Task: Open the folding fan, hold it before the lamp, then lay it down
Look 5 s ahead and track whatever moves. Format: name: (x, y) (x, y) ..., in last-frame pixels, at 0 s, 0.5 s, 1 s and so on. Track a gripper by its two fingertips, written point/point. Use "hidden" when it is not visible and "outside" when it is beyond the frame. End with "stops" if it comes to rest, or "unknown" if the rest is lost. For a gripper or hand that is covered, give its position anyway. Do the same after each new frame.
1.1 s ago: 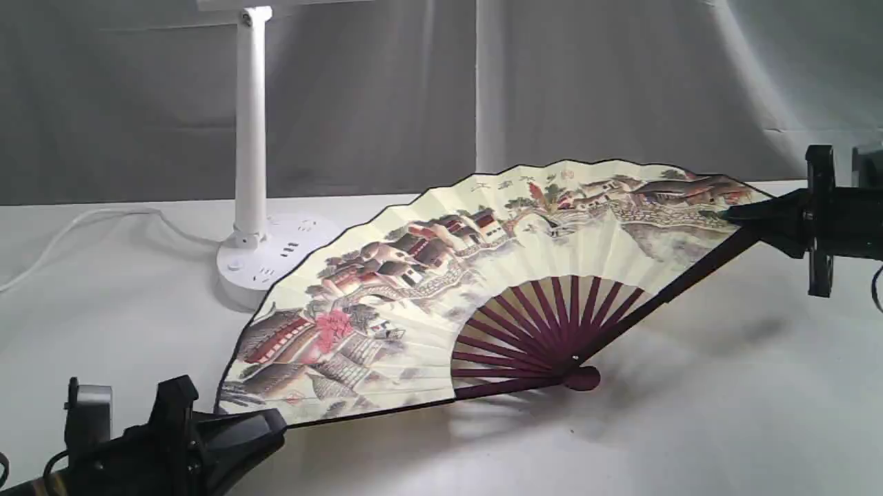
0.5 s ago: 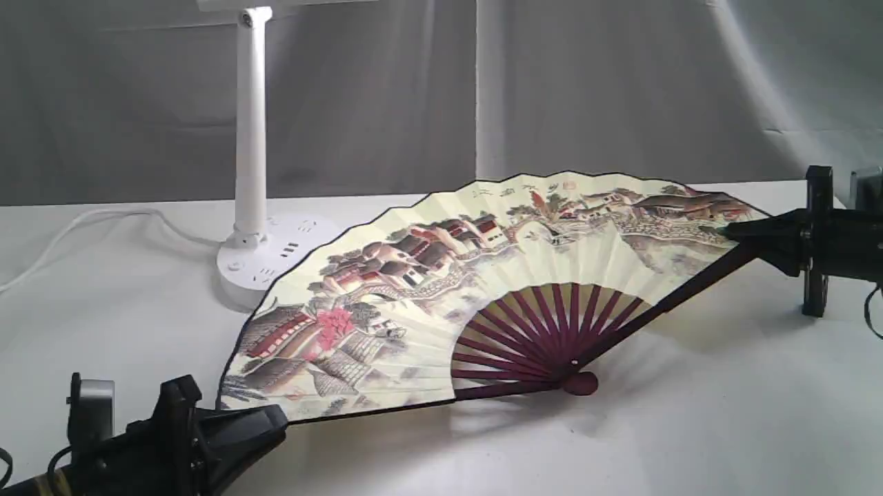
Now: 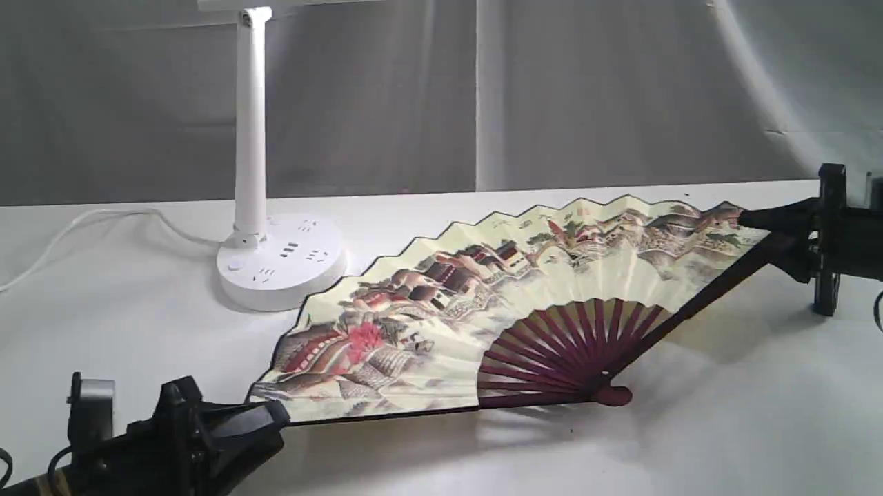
robot's left gripper: (273, 455)/(280, 426) (269, 456)/(280, 406) (251, 415)/(268, 374) (236, 328)/(247, 316) (147, 274)/(148, 274) (12, 228)/(14, 228) (1, 166)/(4, 166) outside outside outside outside
robot's right gripper: (740, 219)/(741, 248) (734, 211)/(745, 275) (753, 230)/(792, 259) (813, 229)/(827, 234) (844, 173)/(844, 173) (752, 100)/(752, 100) (755, 107)/(755, 107) (827, 100)/(827, 100) (859, 130)/(859, 130) (813, 234)/(813, 234) outside

